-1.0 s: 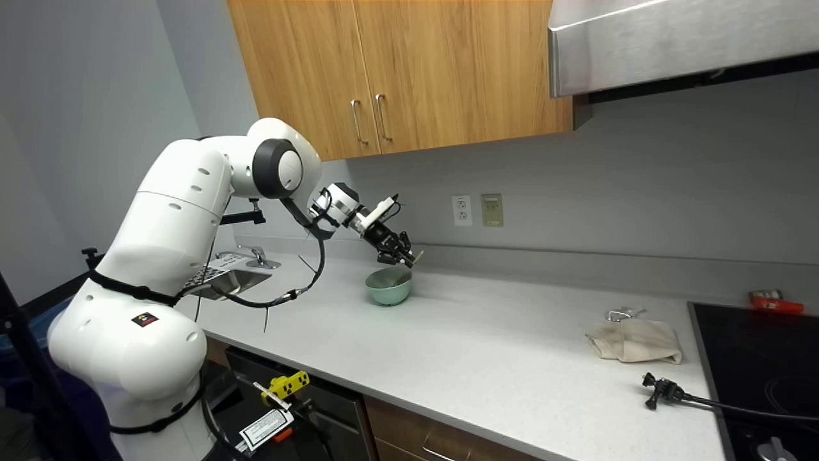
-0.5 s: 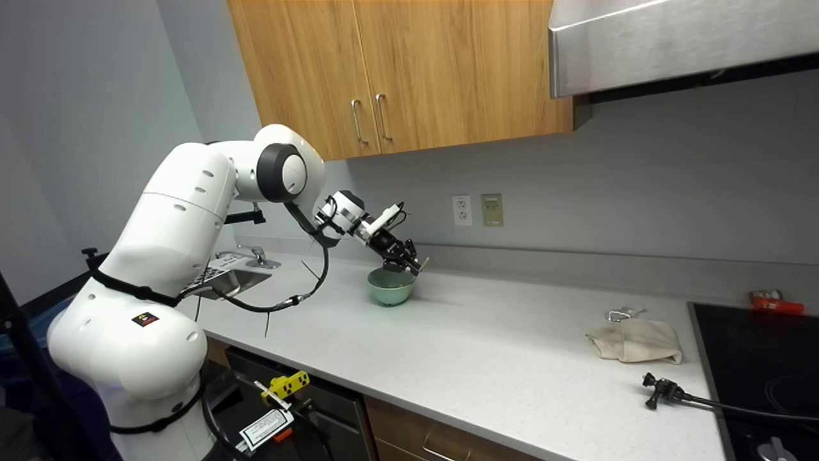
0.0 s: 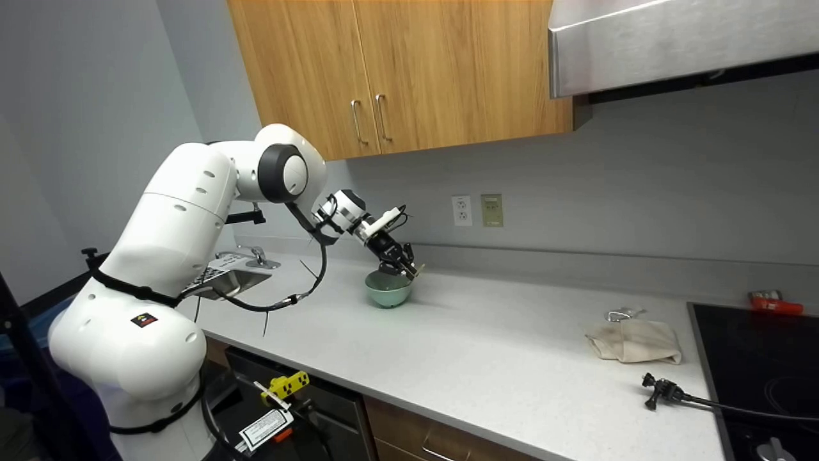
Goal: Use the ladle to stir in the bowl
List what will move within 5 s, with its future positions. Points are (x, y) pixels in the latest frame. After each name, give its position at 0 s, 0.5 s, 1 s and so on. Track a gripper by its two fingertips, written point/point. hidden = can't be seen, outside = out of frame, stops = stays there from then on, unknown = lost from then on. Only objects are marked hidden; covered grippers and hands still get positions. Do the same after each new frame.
small ladle with wooden handle: (407, 279) (394, 284) (398, 274) (405, 260) (401, 271) (398, 278) (399, 278) (390, 282) stops
gripper: (417, 274)/(414, 277) (406, 279)/(401, 282) (408, 269)/(404, 272) (414, 253)/(411, 256) (409, 265)/(406, 269) (408, 273)/(405, 276) (412, 267)/(405, 275) (414, 259)/(396, 276) stops

